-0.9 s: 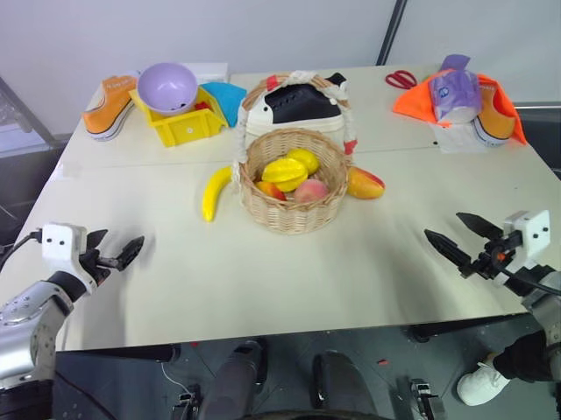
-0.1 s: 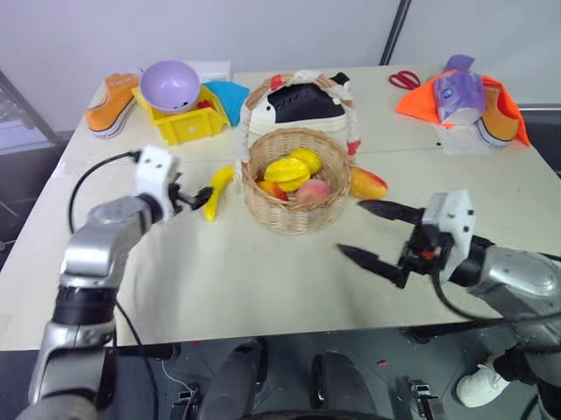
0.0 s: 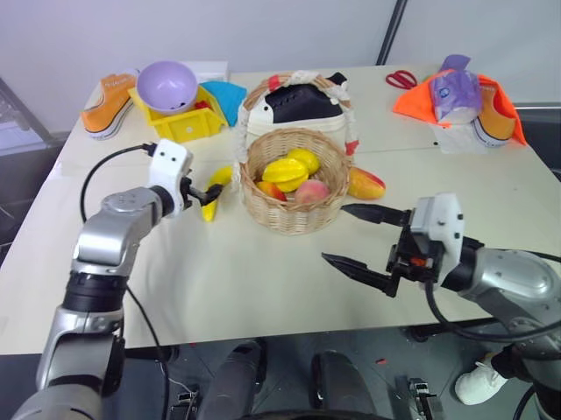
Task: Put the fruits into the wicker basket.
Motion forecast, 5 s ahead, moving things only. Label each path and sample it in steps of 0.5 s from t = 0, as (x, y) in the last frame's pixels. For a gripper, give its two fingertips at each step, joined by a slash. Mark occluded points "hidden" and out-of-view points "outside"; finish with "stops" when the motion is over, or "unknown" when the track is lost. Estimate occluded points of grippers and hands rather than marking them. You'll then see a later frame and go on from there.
yellow banana: (215, 189) (215, 189) (170, 179) (214, 176) (257, 173) (292, 170) (290, 170) (289, 170) (292, 169) (293, 170) (297, 167)
red-yellow mango: (361, 183) (361, 183) (361, 183) (361, 183) (361, 183) (361, 183) (358, 191) (355, 199) (294, 192) (277, 192) (284, 188)
left gripper: (190, 171)/(222, 186) (203, 187)/(228, 196) (149, 186)/(168, 190) (196, 179)/(214, 195) (244, 172)/(260, 200) (282, 171)/(298, 207) (260, 174)/(278, 208) (238, 178)/(258, 208) (228, 176)/(250, 205) (233, 174)/(257, 203) (245, 175)/(269, 205)
right gripper: (321, 254)/(340, 207) (313, 257)/(333, 210) (315, 255)/(336, 208) (331, 229)/(355, 194) (347, 204)/(375, 179) (354, 184)/(383, 168) (354, 200)/(378, 178) (354, 216)/(374, 188) (295, 188)/(322, 156) (324, 173)/(356, 145) (339, 136)/(356, 130)

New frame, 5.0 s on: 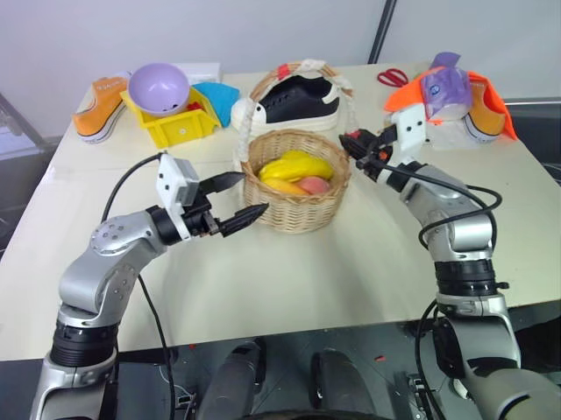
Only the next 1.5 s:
yellow banana: (297, 167) (407, 144) (459, 159) (459, 159)
red-yellow mango: (284, 188) (384, 158) (430, 167) (430, 167)
wicker basket: (295, 165) (407, 142) (457, 155) (457, 155)
pink peach: (312, 189) (413, 167) (459, 183) (459, 183)
yellow starfruit: (287, 174) (396, 153) (444, 165) (444, 165)
left gripper: (245, 175)/(269, 205) (254, 178)/(275, 207) (253, 179)/(275, 206) (212, 196)/(236, 216)
right gripper: (339, 136)/(356, 130) (469, 132)/(472, 122) (507, 159)/(520, 150) (468, 198)/(512, 181)

